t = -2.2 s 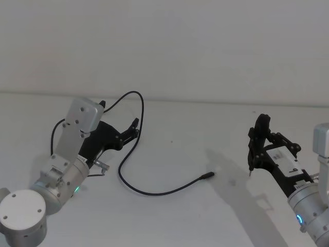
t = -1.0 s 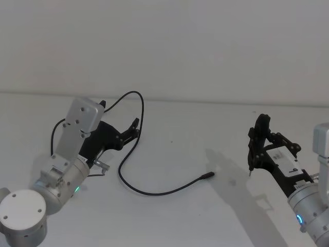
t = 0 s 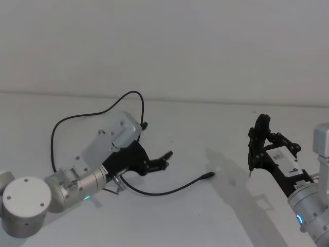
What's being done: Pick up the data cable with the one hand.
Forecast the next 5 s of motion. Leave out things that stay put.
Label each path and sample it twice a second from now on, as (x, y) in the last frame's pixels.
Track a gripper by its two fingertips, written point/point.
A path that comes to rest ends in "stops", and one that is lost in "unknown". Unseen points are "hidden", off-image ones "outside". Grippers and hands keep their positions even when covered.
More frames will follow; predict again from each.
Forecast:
robot's left gripper: (147, 126)/(170, 154) (168, 150)/(182, 184) (176, 159)/(188, 193) (176, 159)/(190, 190) (175, 160)/(190, 189) (172, 160)/(188, 188) (170, 162)/(186, 189) (173, 166)/(184, 186) (173, 168)/(182, 184) (173, 169)/(181, 183) (174, 173)/(177, 178)

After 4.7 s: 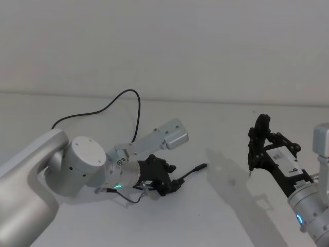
black data cable: (121, 141) (120, 139) (119, 138) (120, 135) (122, 130) (123, 128) stops
black screwdriver: (258, 142) (259, 138) (260, 134) (263, 122) (268, 97) (263, 89) (256, 81) (249, 78) (244, 78) stops
robot's left gripper: (174, 170)/(180, 182) (175, 175)/(176, 177) (175, 174)/(176, 176) (181, 161)/(182, 163) (184, 144)/(185, 147) (184, 139)/(185, 141) stops
robot's right gripper: (253, 128)/(262, 126) (253, 128)/(262, 126) (253, 128)/(262, 125) (260, 104)/(270, 102) (264, 82)/(275, 80) (261, 73)/(272, 71) (253, 65)/(264, 63) (245, 62)/(256, 60) (240, 62)/(251, 60) stops

